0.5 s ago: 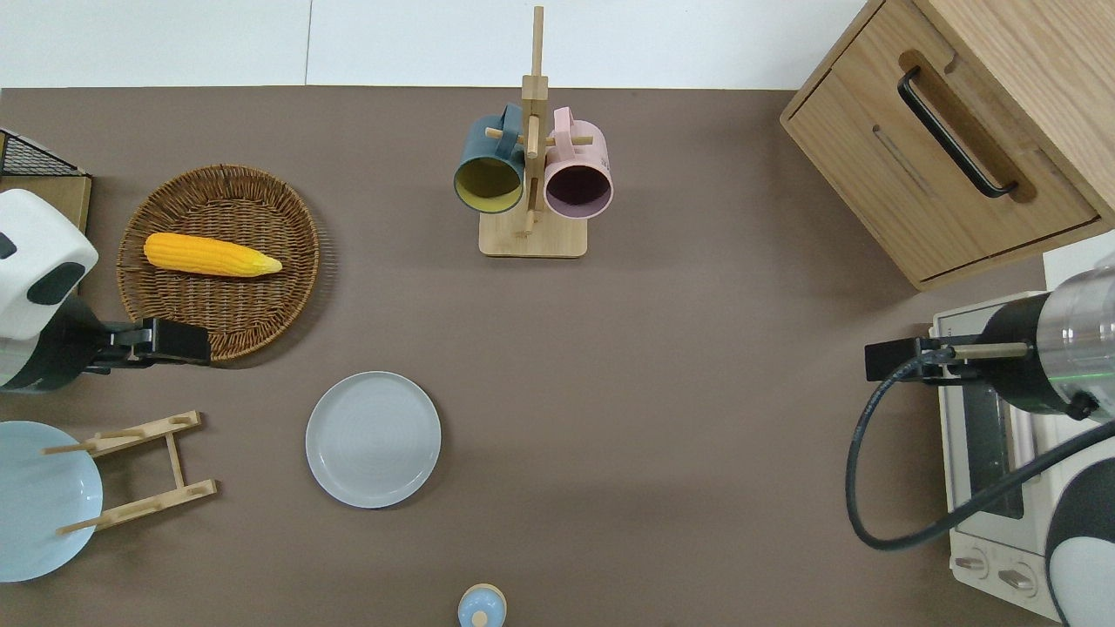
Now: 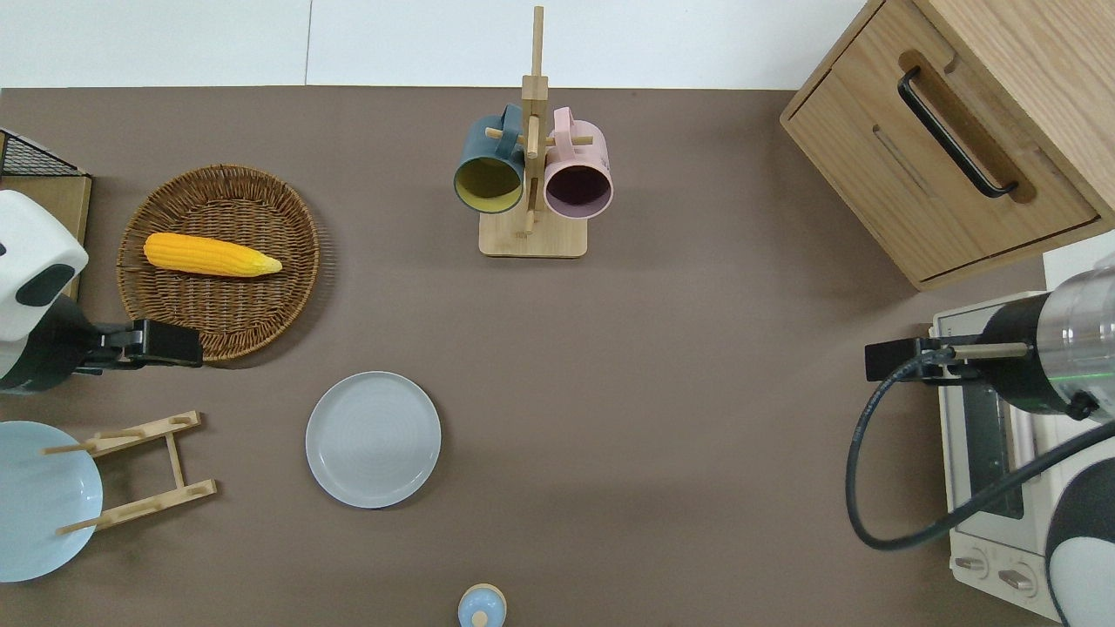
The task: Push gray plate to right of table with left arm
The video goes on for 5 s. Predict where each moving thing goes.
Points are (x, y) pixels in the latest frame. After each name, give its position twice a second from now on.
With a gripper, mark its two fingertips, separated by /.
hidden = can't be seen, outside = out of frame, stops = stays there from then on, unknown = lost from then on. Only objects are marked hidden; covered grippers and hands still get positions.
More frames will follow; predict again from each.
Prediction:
gray plate: (373, 439) (373, 439) (373, 439) (373, 439) (373, 439) (373, 439) (373, 439) (375, 438) (377, 436) (414, 440) (474, 448)
robot's left gripper: (196, 358)/(103, 366) (196, 360)/(104, 368) (210, 376)/(124, 385) (252, 410)/(176, 415) (295, 443)/(231, 450) (323, 456)/(264, 464) (325, 455)/(273, 463) (322, 453)/(295, 459) (322, 451)/(319, 451) (348, 449)/(346, 450) (418, 464)/(416, 464)

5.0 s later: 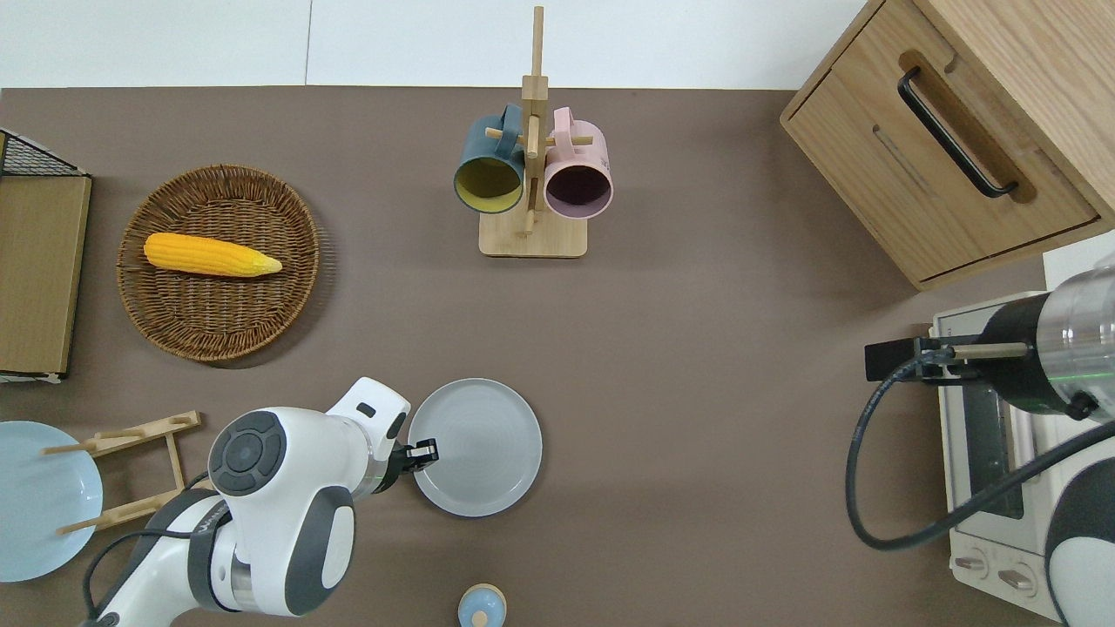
gray plate: (474, 448) (530, 450) (585, 450) (625, 431) (638, 435) (654, 435) (666, 434) stops
robot's left gripper: (418, 464)/(416, 464) (475, 474)/(473, 475) (529, 466)/(527, 466) (566, 450)/(565, 450) (579, 452)/(578, 453) (606, 452)/(603, 453) (632, 440)/(594, 451) (607, 425)/(550, 446) (525, 402)/(466, 424) (384, 369)/(313, 395) (264, 362)/(185, 385)

